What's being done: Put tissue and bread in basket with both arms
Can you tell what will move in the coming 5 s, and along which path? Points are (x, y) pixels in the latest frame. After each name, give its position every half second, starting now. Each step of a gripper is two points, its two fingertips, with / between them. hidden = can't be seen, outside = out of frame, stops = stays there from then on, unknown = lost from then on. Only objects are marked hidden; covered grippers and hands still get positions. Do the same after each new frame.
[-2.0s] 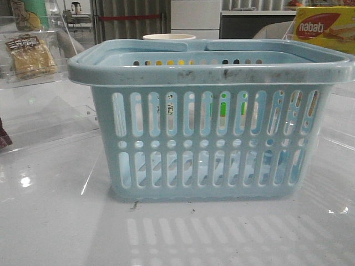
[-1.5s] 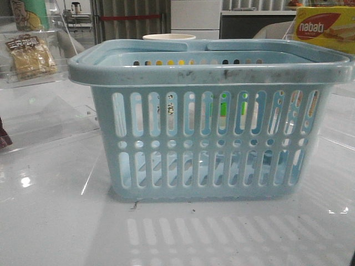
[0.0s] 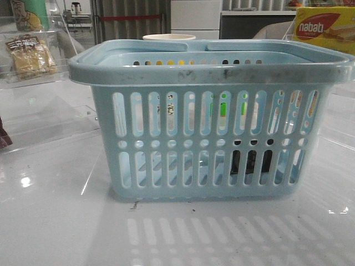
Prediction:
bread in clear wrapper: (32, 57) (32, 57) (32, 57) (32, 57) (33, 57) (35, 56) (44, 47) (111, 60) (178, 73) (185, 109) (189, 146)
left gripper: outside outside outside (29, 44)/(27, 16) (34, 55)/(36, 30) (31, 59)/(42, 36) (34, 43)/(49, 19) (92, 31)/(110, 19) (150, 19)/(172, 20) outside outside

